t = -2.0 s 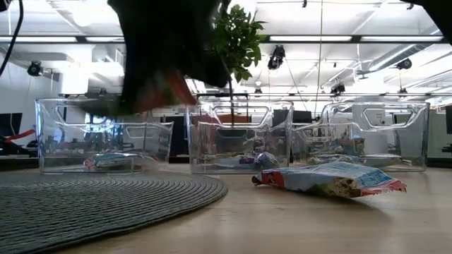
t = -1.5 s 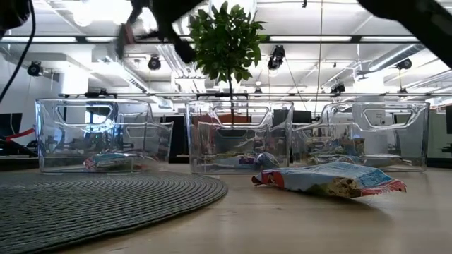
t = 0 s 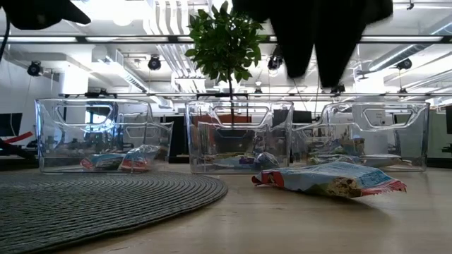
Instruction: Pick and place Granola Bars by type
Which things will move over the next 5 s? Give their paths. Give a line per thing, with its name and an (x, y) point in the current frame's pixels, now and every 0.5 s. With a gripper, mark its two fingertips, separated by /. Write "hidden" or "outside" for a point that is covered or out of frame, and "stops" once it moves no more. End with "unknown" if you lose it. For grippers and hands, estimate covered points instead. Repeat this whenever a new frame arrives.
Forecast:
blue and red granola bar: (330, 180) (320, 178) (297, 174) (225, 167) (153, 159) (107, 159) stops
robot's left gripper: (86, 18)/outside (79, 16)/outside (77, 23)/(76, 0) (73, 25)/(78, 5) (82, 5)/outside (81, 7)/outside (80, 11)/outside outside outside (110, 5)/outside (107, 47)/(103, 32)
robot's right gripper: (300, 68)/(330, 78) (299, 183)/(334, 178) (277, 179)/(291, 179) (118, 12)/(124, 19) (124, 90)/(131, 97) (117, 67)/(138, 87) outside outside outside outside/(262, 1) outside/(302, 18)

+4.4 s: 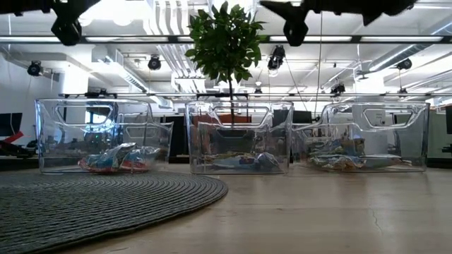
robot's left gripper: outside (109, 37)/(104, 21) (109, 89)/(107, 78) (116, 71)/(114, 58) (118, 71)/(117, 58) (118, 72)/(118, 59) (119, 75)/(119, 62) (119, 75)/(120, 63) (119, 76)/(120, 63) (119, 75)/(120, 66) (116, 68)/(108, 62)
robot's right gripper: outside/(255, 5) outside/(295, 14) (332, 19)/(318, 45) (346, 67)/(333, 89) (366, 57)/(351, 80) (375, 26)/(356, 52) (372, 33)/(354, 58) (369, 43)/(353, 66) (366, 47)/(351, 71) stops

